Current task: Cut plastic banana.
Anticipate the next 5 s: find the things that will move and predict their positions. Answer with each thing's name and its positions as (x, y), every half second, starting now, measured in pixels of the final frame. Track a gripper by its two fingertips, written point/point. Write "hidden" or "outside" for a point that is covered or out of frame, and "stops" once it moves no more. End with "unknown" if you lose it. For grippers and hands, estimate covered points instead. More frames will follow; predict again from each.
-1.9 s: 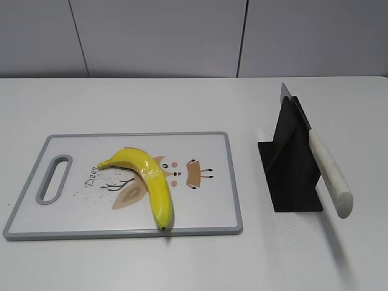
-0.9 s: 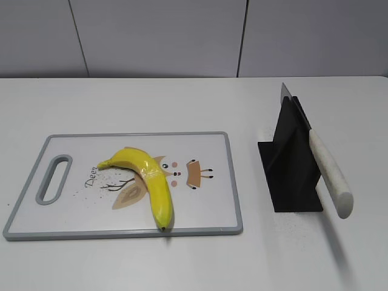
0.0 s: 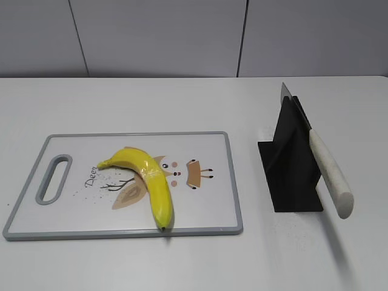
white-handled knife: (313, 144) (313, 144) (313, 144) (314, 144) (321, 134) (332, 92) (305, 58) (254, 76) (200, 82) (165, 88) (161, 101)
robot's left gripper: outside outside outside outside outside outside outside outside outside/(1, 18) (69, 48)/(66, 92) (90, 85)/(89, 105)
robot's right gripper: outside outside (324, 178)/(357, 175) (306, 191)/(335, 189) (322, 201)/(337, 200) (342, 121)/(358, 121) (332, 87)/(344, 83) (299, 102)/(303, 94) (256, 103)/(256, 94) (227, 107)/(225, 98) (224, 108)/(222, 99)

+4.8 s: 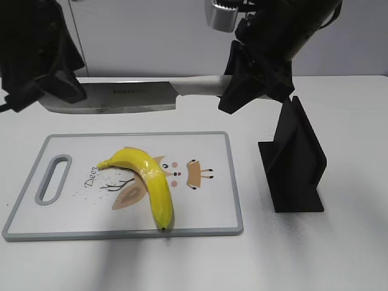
white-handled knife: (159, 94) (164, 108) (169, 133) (171, 158) (170, 120) (169, 101) (185, 95) (197, 70) (264, 53) (308, 65) (316, 98)
robot's left gripper: (81, 68)/(78, 104) (95, 107)/(95, 107) (121, 162)/(121, 162) (126, 175)/(126, 175) (104, 123)/(104, 123) (100, 110)/(100, 111) (98, 81)/(101, 124) outside outside outside outside
robot's right gripper: (224, 109)/(222, 99) (223, 111)/(222, 102) (229, 154)/(228, 146) (229, 172)/(229, 163) (232, 120)/(232, 109) (232, 111)/(232, 100) (240, 108)/(240, 100) (232, 92)/(238, 86) (275, 74)/(286, 73) (325, 96)/(339, 96) (328, 128)/(342, 128)

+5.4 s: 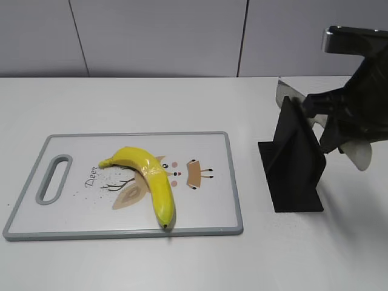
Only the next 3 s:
white-handled knife: (321, 121) (314, 137) (312, 140) stops
robot's right gripper: (327, 149)/(341, 150) (308, 164)/(350, 167) (358, 197)/outside outside outside stops

